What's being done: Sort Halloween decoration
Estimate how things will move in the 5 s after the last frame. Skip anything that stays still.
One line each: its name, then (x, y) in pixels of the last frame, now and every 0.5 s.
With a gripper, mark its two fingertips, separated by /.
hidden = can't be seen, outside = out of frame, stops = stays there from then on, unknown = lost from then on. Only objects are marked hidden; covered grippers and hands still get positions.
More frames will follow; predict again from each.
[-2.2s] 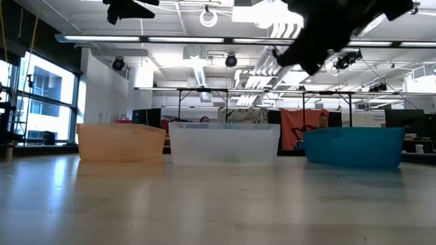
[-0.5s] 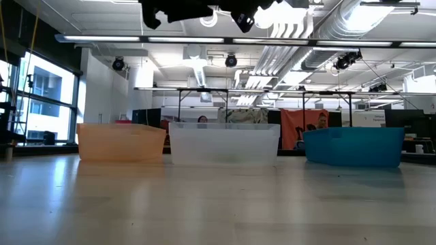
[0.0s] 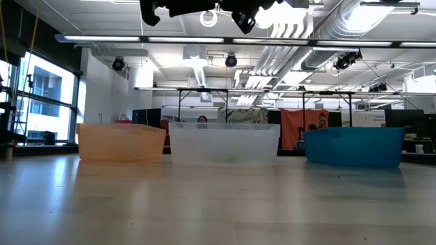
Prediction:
black toy spider: (218, 6) (221, 5) (193, 30) (165, 55) hidden hidden hidden hidden hidden hidden hidden
robot's left gripper: (219, 0)/(215, 6) (227, 1)/(223, 6) (223, 9)/(223, 9) (186, 42)/(186, 42) (123, 113)/(123, 113) (128, 142)/(128, 142) (131, 154)/(131, 154) (134, 148)/(127, 149) (149, 88)/(149, 82) (153, 47)/(158, 38) (155, 43)/(161, 34)
robot's right gripper: (225, 7)/(225, 7) (226, 6)/(226, 6) (228, 5)/(228, 6) (257, 20)/(258, 35) (272, 51)/(276, 69) (259, 46)/(263, 64) (258, 44)/(262, 63) (258, 44)/(262, 63) (257, 44)/(259, 61) (250, 57)/(261, 73) (246, 143)/(262, 145)

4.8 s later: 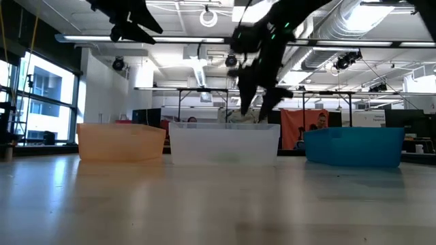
robot's right gripper: (243, 112)/(259, 117) (248, 158)/(264, 157) (249, 159)/(261, 158) (257, 154)/(258, 154) (261, 116)/(262, 116) (279, 71)/(279, 71) (284, 43)/(284, 44) (301, 109)/(291, 111) (292, 139)/(282, 137) (292, 159)/(282, 156) (287, 164)/(286, 164)

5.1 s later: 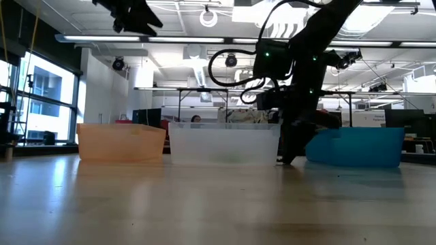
black toy spider: (282, 161) (290, 100) (251, 47) (223, 35) (218, 29) (215, 24) (204, 31) (176, 48) (143, 91) hidden hidden
robot's left gripper: (156, 35)/(161, 28) (157, 16)/(161, 11) (183, 24)/(180, 26) (216, 21)/(208, 31) (217, 21)/(209, 32) (216, 20)/(212, 26) (218, 27)/(218, 27) (188, 46)/(188, 46) (139, 88)/(139, 88) (141, 138)/(141, 138) (148, 151)/(147, 151)
robot's right gripper: (288, 163)/(287, 163) (292, 107)/(292, 107) (255, 56)/(255, 56) (229, 45)/(229, 45) (219, 33)/(219, 33) (218, 33)/(218, 33) (216, 31)/(216, 31) (245, 44)/(246, 52) (260, 51)/(261, 60) (257, 49)/(259, 59) (251, 46)/(255, 57)

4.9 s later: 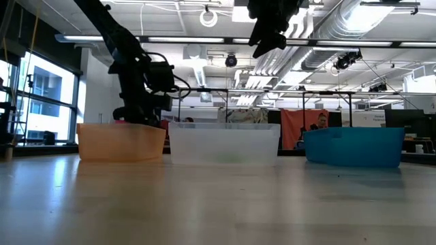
robot's left gripper: (148, 151)/(148, 151) (147, 143)/(143, 143) (148, 93)/(147, 84) (65, 36)/(43, 10) outside outside outside outside outside outside outside
robot's right gripper: (251, 46)/(255, 57) (251, 47)/(255, 57) (276, 25)/(275, 38) (283, 8)/(281, 31) outside/(290, 20) (281, 7)/(290, 36) (282, 7)/(290, 36) (281, 8)/(289, 37) outside/(276, 25) outside outside

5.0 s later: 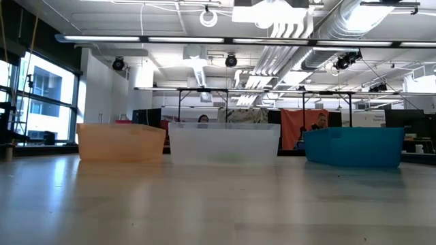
robot's left gripper: outside (161, 39)/(161, 39) (142, 126)/(142, 126) (144, 148)/(144, 148) (142, 147)/(140, 147) (154, 103)/(154, 98) (183, 11)/outside (181, 9)/outside stops
robot's right gripper: outside outside outside/(228, 15) (225, 16)/(232, 29) (225, 16)/(232, 29) (229, 8)/(235, 21) outside/(249, 11) outside/(299, 18) outside outside outside

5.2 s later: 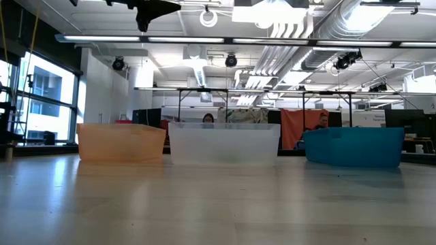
robot's left gripper: (181, 7)/outside (181, 8)/outside (182, 2)/outside outside outside outside outside outside (143, 67)/(143, 67) (115, 138)/(115, 138) (125, 147)/(126, 147)
robot's right gripper: outside outside (288, 25)/(288, 25) outside outside outside outside outside outside/(236, 4) outside/(236, 11) outside/(238, 15)

